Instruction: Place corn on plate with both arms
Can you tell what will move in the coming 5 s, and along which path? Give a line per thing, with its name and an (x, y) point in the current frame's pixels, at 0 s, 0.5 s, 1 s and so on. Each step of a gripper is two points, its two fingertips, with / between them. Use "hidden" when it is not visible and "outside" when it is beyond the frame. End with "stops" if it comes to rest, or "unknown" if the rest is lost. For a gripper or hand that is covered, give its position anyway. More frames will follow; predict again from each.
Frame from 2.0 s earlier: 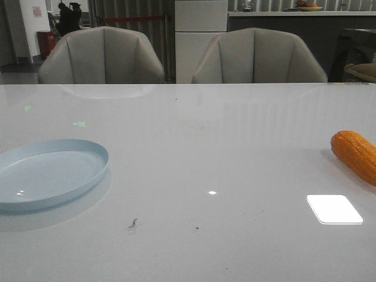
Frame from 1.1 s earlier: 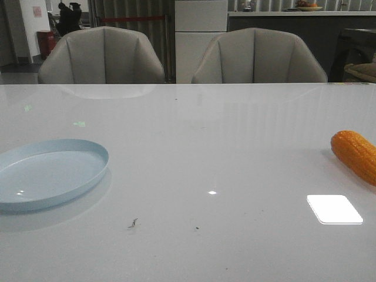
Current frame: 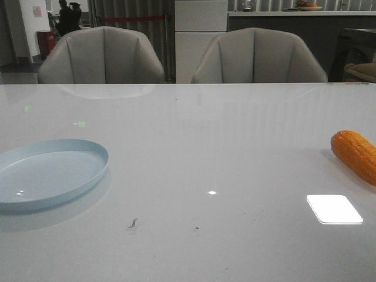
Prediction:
light blue plate: (41, 175) (41, 175) (41, 175) (41, 175) (41, 175) (41, 175) (42, 176) (45, 175) (93, 137) (141, 98) (174, 150)
robot's left gripper: outside outside outside outside outside outside outside outside (11, 144)/(19, 141) (88, 97)/(95, 95) (127, 144)/(134, 142)

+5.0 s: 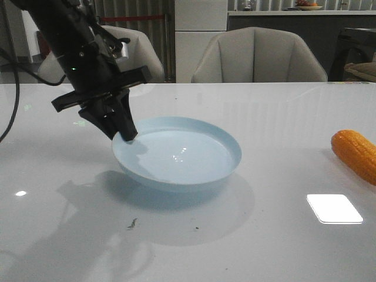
light blue plate: (177, 154) (175, 181) stops
orange corn cob: (361, 159) (361, 159) (361, 159) (361, 159) (361, 159) (361, 159) (361, 159) (361, 159) (360, 159) (359, 159) (353, 143)
robot's left gripper: (127, 148)/(133, 147) (119, 181)/(134, 178) (136, 112)/(153, 108) outside outside outside outside outside stops
robot's right gripper: outside outside outside outside outside outside outside outside (346, 137)/outside (341, 171)/(375, 169) (342, 166)/(370, 163)

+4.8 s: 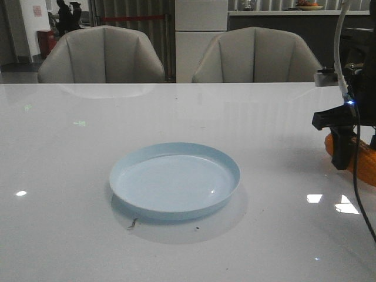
orange corn cob: (358, 159) (331, 114) (248, 87) (201, 138) (184, 166) (184, 169) stops
robot's right gripper: (343, 171)/(373, 169) (318, 117)/(342, 113) (229, 97)/(243, 90) (179, 161)/(193, 151) (176, 170)/(194, 156) (158, 117)/(178, 108) outside outside outside outside outside

